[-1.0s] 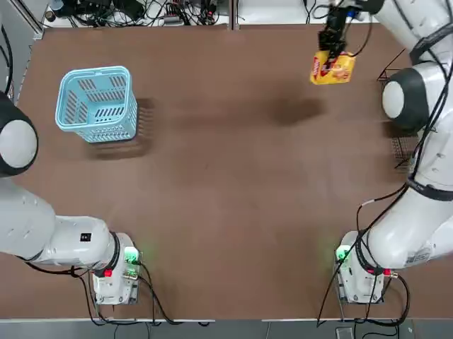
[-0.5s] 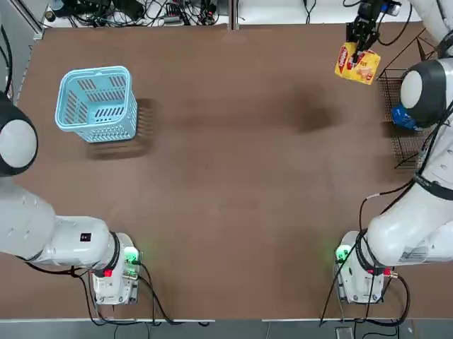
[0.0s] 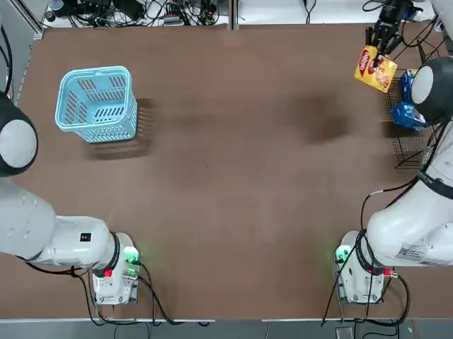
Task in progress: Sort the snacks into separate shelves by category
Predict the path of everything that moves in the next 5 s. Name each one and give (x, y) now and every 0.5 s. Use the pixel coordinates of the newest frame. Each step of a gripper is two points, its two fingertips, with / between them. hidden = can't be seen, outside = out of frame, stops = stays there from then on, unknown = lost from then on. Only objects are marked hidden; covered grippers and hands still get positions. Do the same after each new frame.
yellow snack pack with red logo: (376, 69) (391, 80) (400, 81) (408, 78) (416, 72) (425, 66) (433, 65) (436, 70) (437, 73) hidden (435, 81)
right gripper: (375, 67)/(369, 59) (392, 76)/(381, 69) (403, 77)/(390, 71) (413, 73)/(396, 70) (421, 67)/(404, 65) (430, 62)/(413, 61) (438, 62)/(421, 62) (441, 67)/(424, 67) (442, 71)/(426, 71) stops

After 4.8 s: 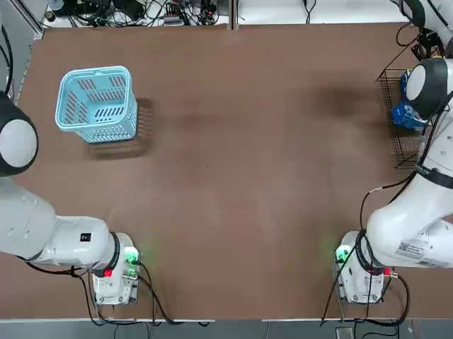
right gripper: (443, 74)/(425, 73) (445, 71)/(422, 71) (442, 67)/(417, 68) (437, 62)/(410, 64) (423, 48)/(396, 55) (401, 33)/(375, 36) (380, 17)/(354, 17) (381, 10)/(354, 9) (401, 8)/(372, 10) (414, 7)/(386, 10) (415, 5)/(386, 7)

